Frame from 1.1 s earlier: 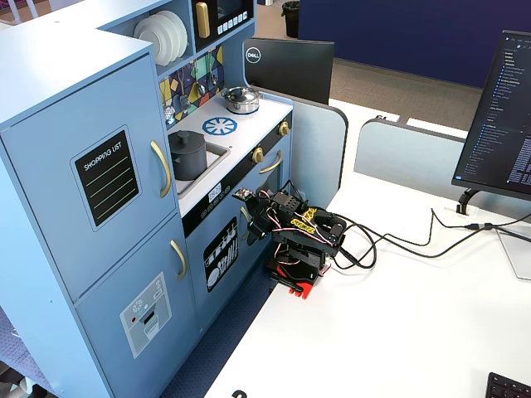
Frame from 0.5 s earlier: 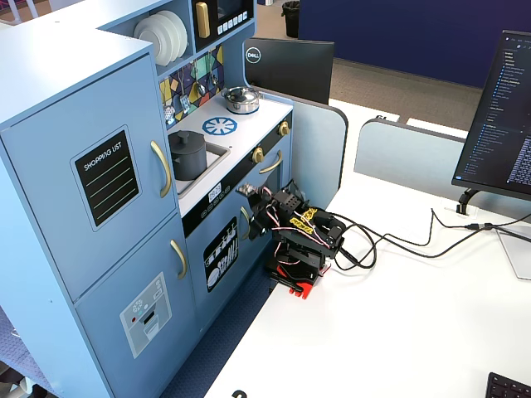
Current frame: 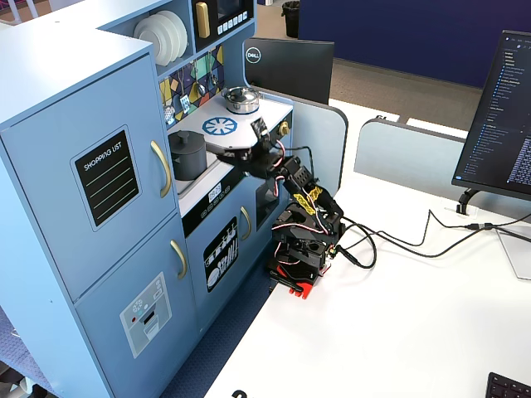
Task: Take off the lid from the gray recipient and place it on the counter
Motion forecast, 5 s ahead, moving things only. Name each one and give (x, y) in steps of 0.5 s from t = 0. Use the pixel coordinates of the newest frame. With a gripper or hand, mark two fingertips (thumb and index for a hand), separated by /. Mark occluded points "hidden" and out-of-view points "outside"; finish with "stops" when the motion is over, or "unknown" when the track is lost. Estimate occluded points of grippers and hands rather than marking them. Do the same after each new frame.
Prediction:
gray round lid: (186, 141) (186, 141) (186, 141) (186, 141) (186, 137) (196, 129) (224, 125) (235, 127) (235, 133) stops
black robot gripper: (217, 158)/(224, 150) (196, 149)/(209, 141) (182, 145)/(192, 135) (175, 143)/(180, 134) (175, 137)/(179, 131) (188, 127)/(192, 123) (218, 122)/(223, 119) (230, 124)/(235, 121) (228, 131)/(233, 128) (230, 134)/(242, 129) (233, 138)/(245, 132)
human hand on the left: outside outside outside (427, 37)/(431, 42) (390, 38)/(392, 44) (346, 42)/(348, 48) (306, 46)/(304, 53) (296, 48)/(293, 55) (306, 48)/(303, 55) (305, 47)/(303, 53) (300, 46)/(298, 53)
human hand on the right: outside outside outside (450, 70)/(455, 76) (401, 67)/(405, 73) (381, 62)/(384, 68) (370, 53)/(371, 61) (366, 57)/(368, 65) (367, 70)/(370, 77) (359, 68)/(364, 75) (351, 66)/(357, 72)

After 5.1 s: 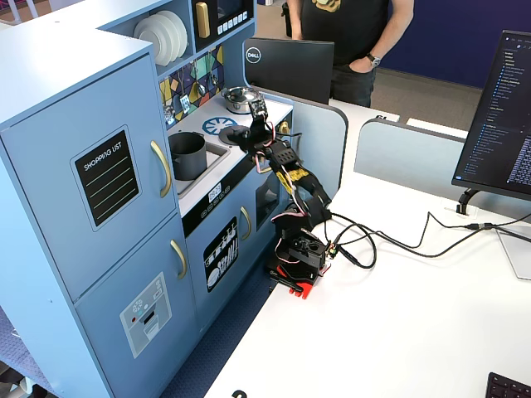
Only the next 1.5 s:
black robot gripper: (234, 138)/(246, 133) (239, 176)/(248, 171) (245, 213)/(250, 210) (249, 243)/(251, 240)

